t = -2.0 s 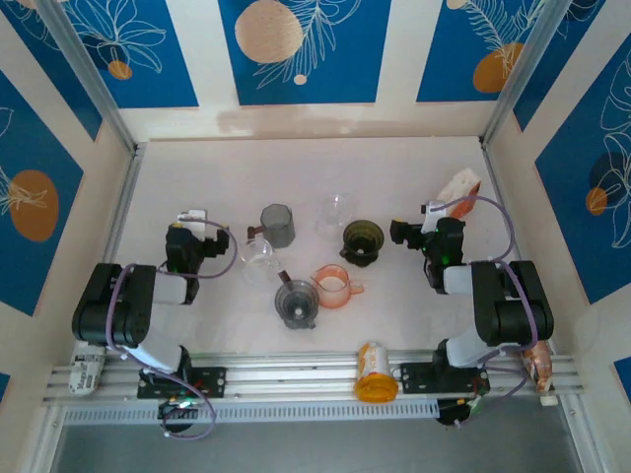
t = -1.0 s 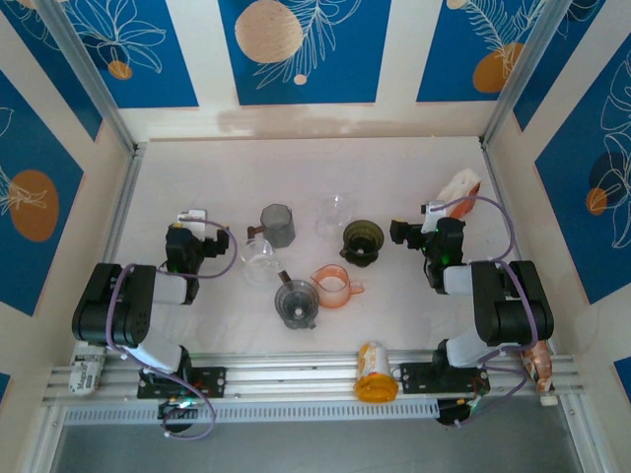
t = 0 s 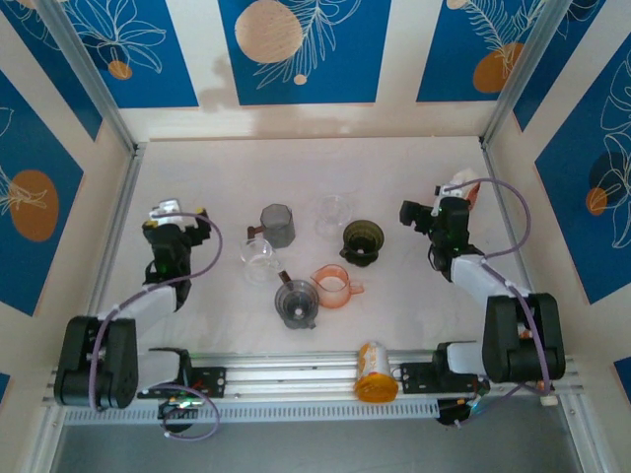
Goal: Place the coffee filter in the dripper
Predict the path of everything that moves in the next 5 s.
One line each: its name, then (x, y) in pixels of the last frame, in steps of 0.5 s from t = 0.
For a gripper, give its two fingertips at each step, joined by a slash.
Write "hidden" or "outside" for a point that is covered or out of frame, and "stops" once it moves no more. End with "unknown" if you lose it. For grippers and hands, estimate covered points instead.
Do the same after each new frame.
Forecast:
gray plastic coffee dripper: (297, 304) (297, 304) (297, 304) (297, 304) (297, 305) (298, 308) (298, 307) (299, 311) (283, 308) (269, 299) (277, 295)
orange glass pitcher: (333, 286) (333, 286) (333, 286) (333, 286) (333, 286) (333, 286) (333, 286) (333, 286) (333, 286) (316, 300) (310, 304)
robot's left gripper: (161, 218)/(197, 210) (152, 232)/(171, 206) (195, 221)/(211, 204) (248, 275)/(262, 271) (268, 311)/(282, 312) (276, 304)/(284, 304) (281, 299)/(282, 299) (282, 303)/(283, 303) (266, 300)/(267, 300) (248, 286)/(249, 286) (253, 287)/(254, 287)
robot's right gripper: (410, 204)/(443, 211) (416, 207)/(443, 229) (376, 230)/(405, 242) (343, 266)/(372, 266) (342, 274)/(371, 272) (342, 274)/(372, 272) (341, 274)/(370, 272) (340, 272)/(363, 269) (337, 271)/(345, 269) (327, 286)/(332, 284) (322, 290)/(335, 286)

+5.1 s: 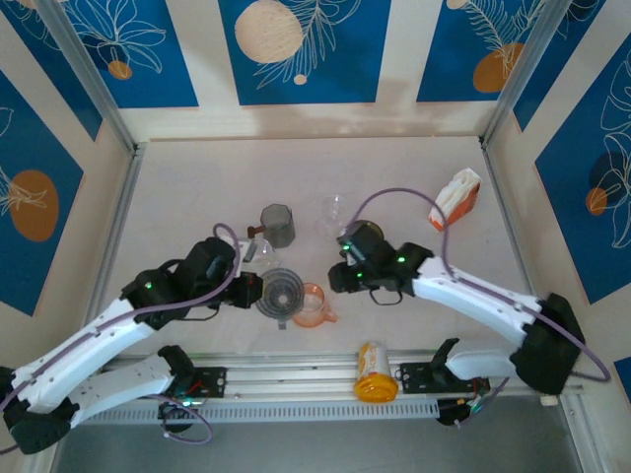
gray plastic coffee dripper: (280, 295) (303, 288) (304, 284) (305, 287) stops
robot's left gripper: (261, 285)/(262, 285) (284, 278)/(285, 278) (285, 276)/(285, 276) (288, 281)/(289, 281) (285, 282)/(299, 283) (267, 262)/(297, 264) (244, 275)/(275, 279) (243, 275)/(273, 279) (242, 275)/(274, 279) (246, 274)/(277, 278) (251, 275)/(282, 278)
robot's right gripper: (334, 280)/(348, 277) (361, 273)/(376, 272) (362, 275)/(377, 274) (361, 275)/(377, 274) (356, 276)/(380, 276) (365, 267)/(389, 270) (423, 219)/(437, 229) (451, 208)/(461, 217) stops

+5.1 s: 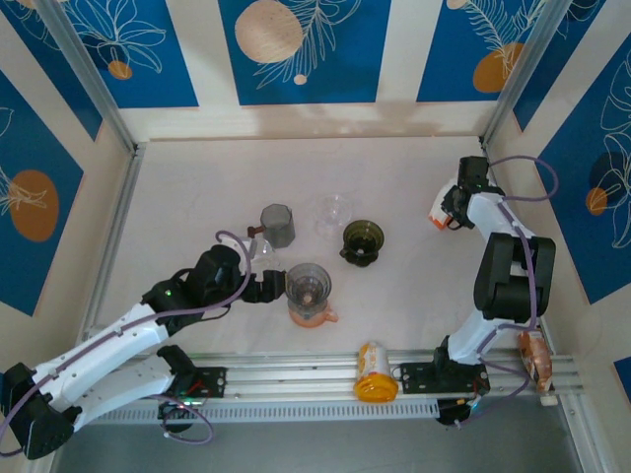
white and orange filter pack: (455, 199) (456, 197) (455, 197) (456, 196) (448, 194) (437, 191) (398, 187) (391, 196) stops
white paper coffee filter: (455, 192) (455, 192) (455, 192) (455, 192) (447, 190) (437, 186) (398, 182) (391, 191) stops
robot's left gripper: (251, 275)/(282, 278) (252, 274)/(283, 277) (256, 273)/(286, 276) (234, 251)/(266, 258) (225, 254)/(258, 260) (226, 258)/(259, 263) (227, 261)/(260, 266) stops
robot's right gripper: (454, 208)/(462, 214) (458, 213)/(458, 214) (450, 202)/(460, 208) (453, 202)/(464, 209) (454, 206)/(459, 209) (444, 203)/(445, 203) (410, 198)/(411, 198) (400, 207)/(404, 207) (395, 191)/(406, 193) (385, 191)/(393, 192) (385, 185)/(391, 186)

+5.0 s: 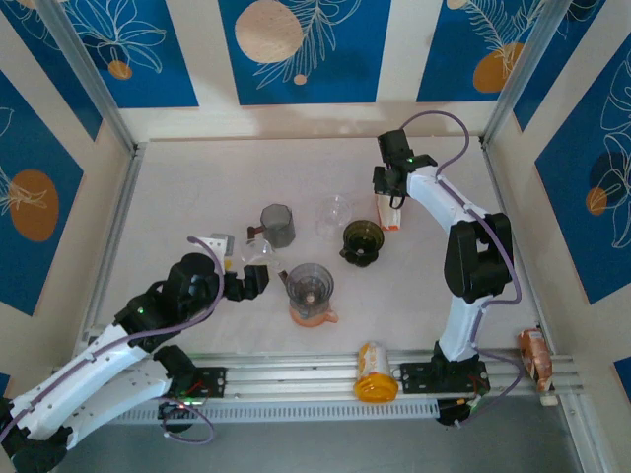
white paper coffee filter: (387, 194) (387, 194) (387, 194) (388, 190) (394, 182) (401, 172) (363, 242) (330, 285) (323, 287) (314, 282) (312, 280)
robot's left gripper: (231, 262)/(264, 266) (231, 262)/(264, 266) (231, 262)/(264, 266) (233, 263)/(266, 267) (234, 263)/(267, 267) (238, 258)/(270, 263) (245, 269)/(275, 275) (246, 274)/(276, 280) (252, 281)/(280, 288) stops
robot's right gripper: (385, 185)/(391, 186) (385, 187)/(390, 187) (388, 187)/(388, 187) (389, 182)/(390, 182) (397, 173)/(397, 173) (399, 167)/(399, 167) (367, 237)/(367, 237) (337, 276)/(338, 276) (319, 276)/(320, 276) (303, 273)/(304, 273) (291, 272)/(306, 268)

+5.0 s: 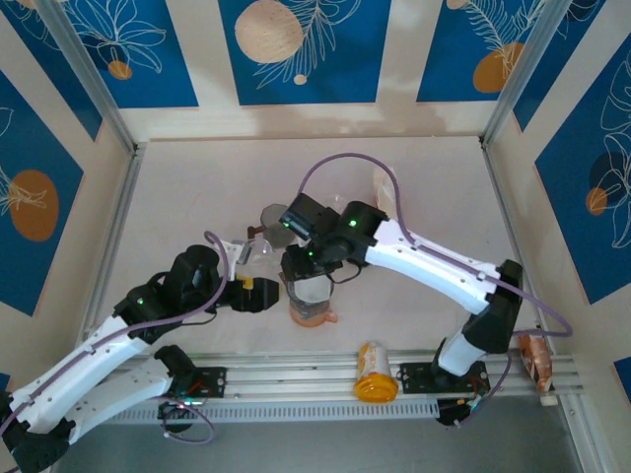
robot's left gripper: (253, 282)/(280, 287) (270, 273)/(295, 278) (275, 277)/(298, 282) (277, 279)/(293, 283) stops
robot's right gripper: (291, 272)/(306, 268) (322, 268)/(343, 264) (326, 273)/(340, 270) (327, 276)/(339, 274) (328, 280)/(344, 277) (310, 279)/(338, 271) (313, 287)/(338, 279) (313, 290)/(337, 282) (312, 290)/(337, 282) (312, 283)/(339, 274) (327, 284)/(355, 277)

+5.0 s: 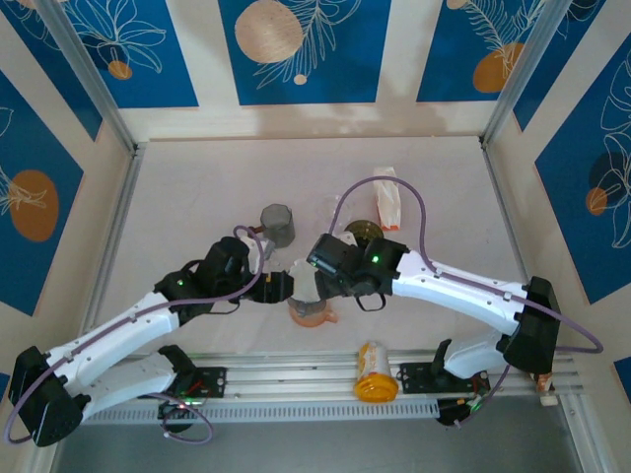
gray plastic coffee dripper: (309, 289) (309, 289) (309, 289) (309, 289) (309, 289) (309, 289) (309, 289) (309, 289) (308, 288) (308, 287) (295, 277)
orange glass pitcher: (310, 305) (310, 305) (310, 305) (310, 305) (310, 305) (310, 305) (310, 305) (310, 305) (310, 304) (310, 304) (297, 295)
white paper coffee filter: (309, 281) (309, 281) (309, 281) (309, 281) (309, 281) (309, 281) (309, 281) (309, 281) (309, 280) (309, 279) (295, 269)
clear glass pot with wooden handle: (260, 262) (260, 262) (260, 262) (260, 262) (260, 262) (257, 272) (254, 281) (249, 283) (242, 275) (230, 259) (224, 250)
robot's left gripper: (274, 282)/(293, 284) (271, 281)/(295, 284) (254, 263)/(277, 263) (236, 258)/(253, 252) (238, 257)/(245, 255) (239, 263)/(239, 263) (227, 272)/(227, 272) (221, 279)/(221, 279) (211, 260)/(211, 260) (201, 253)/(201, 253) (193, 244)/(193, 244)
robot's right gripper: (327, 284)/(355, 277) (327, 276)/(358, 269) (351, 266)/(381, 264) (360, 275)/(390, 273) (365, 288)/(394, 287) (358, 298)/(383, 297) (342, 308)/(361, 305) (335, 318)/(351, 313) (330, 321)/(342, 316) (324, 318)/(335, 314) (311, 310)/(322, 306)

